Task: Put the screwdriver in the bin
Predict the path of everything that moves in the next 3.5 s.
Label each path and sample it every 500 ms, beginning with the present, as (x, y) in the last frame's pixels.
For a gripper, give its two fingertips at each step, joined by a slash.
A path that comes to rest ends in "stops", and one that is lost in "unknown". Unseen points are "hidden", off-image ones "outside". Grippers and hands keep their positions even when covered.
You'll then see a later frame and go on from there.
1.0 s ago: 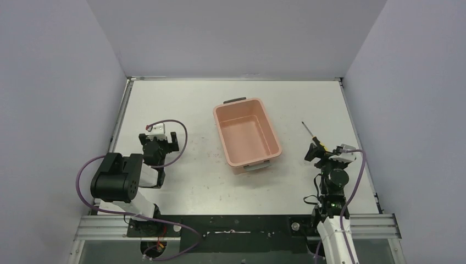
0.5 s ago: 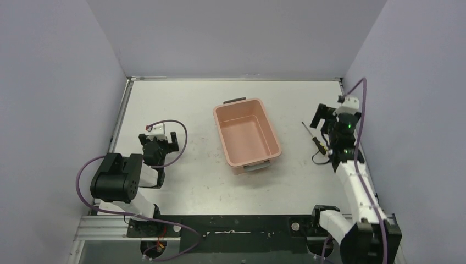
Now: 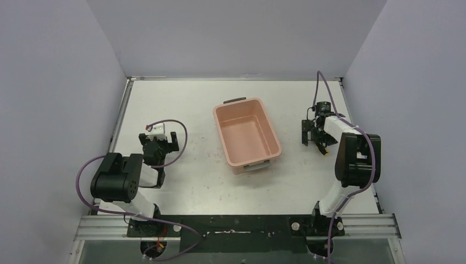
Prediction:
black and yellow screwdriver: (315, 139) (317, 141) (307, 90) (252, 110) (242, 141) (240, 147) stops
right gripper: (305, 144)/(329, 143) (314, 144)/(320, 144) (304, 101)/(310, 102) (253, 121)/(259, 120) (242, 146)/(253, 144) (237, 149)/(260, 146) (246, 126)/(272, 124) (299, 126)/(325, 131)

